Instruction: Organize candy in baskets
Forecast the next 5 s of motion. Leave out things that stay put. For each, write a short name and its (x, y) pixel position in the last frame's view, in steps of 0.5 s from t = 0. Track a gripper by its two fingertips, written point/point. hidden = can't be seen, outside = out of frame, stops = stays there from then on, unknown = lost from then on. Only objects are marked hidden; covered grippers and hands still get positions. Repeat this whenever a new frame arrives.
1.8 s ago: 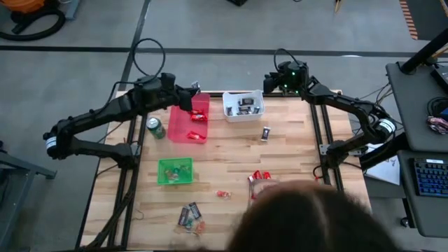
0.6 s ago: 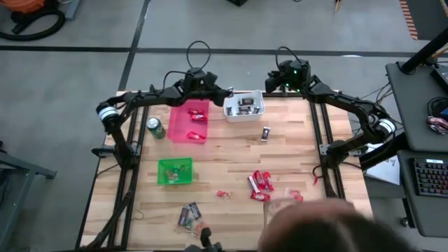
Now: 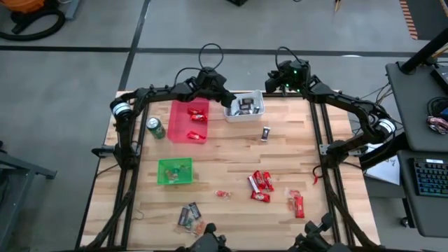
brown and silver wrapped chocolate: (235, 97) (234, 107) stops
red wrapped KitKat bar: (268, 181) (268, 181) (268, 181) (268, 181) (268, 181) (268, 181) (268, 182) (268, 173) (242, 141) (214, 122) (197, 119)
robot's left gripper: (234, 97)/(236, 98) (238, 113)/(238, 116) (218, 155)/(218, 158) (203, 169)/(203, 173) (204, 171)/(205, 175) (205, 169)/(205, 173) (206, 168)/(207, 172) (207, 167)/(208, 171) (202, 164)/(203, 167) (189, 155)/(190, 159) (183, 154)/(184, 157)
robot's right gripper: (268, 73)/(271, 72) (253, 106)/(254, 105) (256, 155)/(256, 153) (274, 165)/(276, 164) (270, 173)/(276, 169) (267, 181)/(273, 175) (265, 183)/(270, 176) (266, 174)/(266, 173) (238, 138)/(238, 137) (206, 111)/(206, 110) (191, 109)/(193, 107)

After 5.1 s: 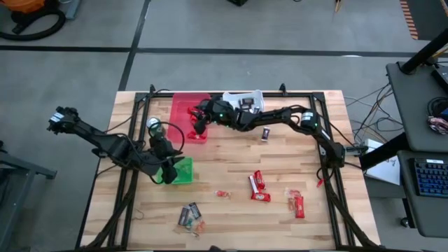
red wrapped KitKat bar: (193, 118) (191, 123) (189, 127) stops
robot's left gripper: (183, 154)/(184, 157) (184, 163)/(185, 166) (183, 194)/(184, 197) (179, 214)/(181, 217) (182, 209)/(187, 215) (182, 208)/(188, 214) (177, 206)/(183, 213) (171, 213)/(179, 218) (173, 217)/(182, 219) (165, 218)/(173, 221) (165, 221)/(171, 228)
robot's right gripper: (191, 110)/(194, 106) (196, 127)/(198, 119) (223, 153)/(223, 146) (230, 155)/(230, 149) (231, 158)/(231, 152) (232, 160)/(232, 154) stops

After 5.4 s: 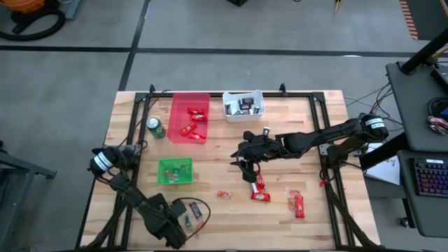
brown and silver wrapped chocolate: hidden hidden (182, 216) (197, 203) (217, 204) (220, 201) (217, 196) (215, 192) (215, 188) (219, 185) (225, 167)
robot's left gripper: (165, 212)/(170, 220) (168, 212)/(170, 219) (173, 211)/(174, 213) (184, 208)/(185, 210) (211, 204)/(211, 206) (221, 206)/(221, 207) (209, 195)/(209, 195) (206, 197)/(206, 197) (215, 195)/(215, 195) (218, 191)/(218, 191) (218, 189)/(218, 191)
robot's right gripper: (231, 163)/(231, 157) (231, 163)/(231, 157) (231, 163)/(231, 158) (231, 169)/(230, 163) (221, 188)/(218, 182) (223, 187)/(221, 182) (221, 187)/(219, 181) (220, 190)/(217, 181) (221, 195)/(215, 181) (221, 193)/(217, 185) (219, 189)/(219, 188)

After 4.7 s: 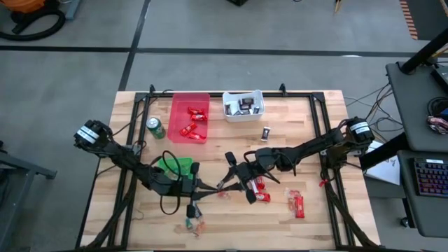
brown and silver wrapped chocolate: (221, 185) (228, 156) (236, 127) (242, 104) stops
red hard candy in clear wrapper: (223, 194) (223, 194) (223, 194) (223, 194) (223, 194) (223, 194) (223, 194) (223, 193) (217, 189) (205, 181) hidden
robot's left gripper: (218, 191)/(218, 191) (216, 181)/(216, 187) (203, 168)/(204, 176) (202, 165)/(204, 173) (206, 171)/(208, 180) (217, 181)/(218, 189) (222, 186)/(223, 194) (219, 189)/(220, 194) (221, 191)/(221, 191) (204, 179)/(204, 179) (178, 175)/(178, 175)
robot's right gripper: (219, 191)/(218, 187) (221, 186)/(220, 185) (235, 126)/(235, 126) (244, 99)/(246, 98) (238, 107)/(243, 102) (238, 133)/(241, 125) (239, 147)/(240, 139) stops

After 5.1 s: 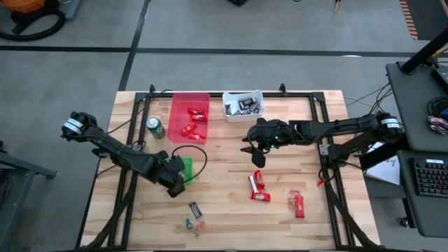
red hard candy in clear wrapper: (293, 193) (293, 193) (293, 193) (293, 193) hidden hidden hidden hidden hidden (227, 163) (201, 167)
robot's left gripper: (178, 174)/(178, 174) (172, 169)/(174, 174) (186, 171)/(188, 176) (196, 166)/(198, 172) (200, 164)/(202, 170) (203, 165)/(204, 171) (204, 165)/(205, 171) (204, 165)/(205, 171) (204, 166)/(205, 171) (201, 164)/(202, 170) (188, 152)/(191, 158)
robot's right gripper: (241, 149)/(242, 142) (244, 151)/(246, 145) (257, 160)/(261, 154) (276, 180)/(281, 174) (290, 199)/(295, 192) (288, 194)/(292, 187) (288, 189)/(288, 189) (282, 182)/(282, 182) (260, 164)/(260, 164) (226, 164)/(226, 164) (201, 165)/(201, 165)

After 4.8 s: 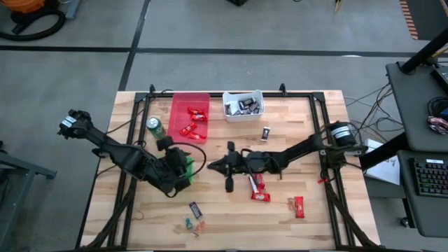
red hard candy in clear wrapper: (208, 166) (190, 169) (183, 169) hidden hidden hidden hidden hidden hidden hidden hidden
robot's left gripper: (192, 155)/(194, 161) (187, 152)/(190, 157) (181, 155)/(184, 160) (181, 159)/(184, 164) (180, 166)/(183, 171) (190, 172)/(193, 177) (202, 173)/(204, 178) (202, 171)/(203, 176) (198, 168)/(199, 170) (201, 164)/(201, 166) (201, 163)/(202, 165)
robot's right gripper: (209, 165)/(209, 165) (190, 168)/(190, 168) (183, 169)/(183, 169) (184, 174)/(185, 166) (195, 173)/(196, 163) (225, 172)/(225, 161) (260, 160)/(262, 151) (271, 135)/(276, 128) (265, 134)/(272, 129) (259, 136)/(267, 133) (261, 137)/(263, 136)

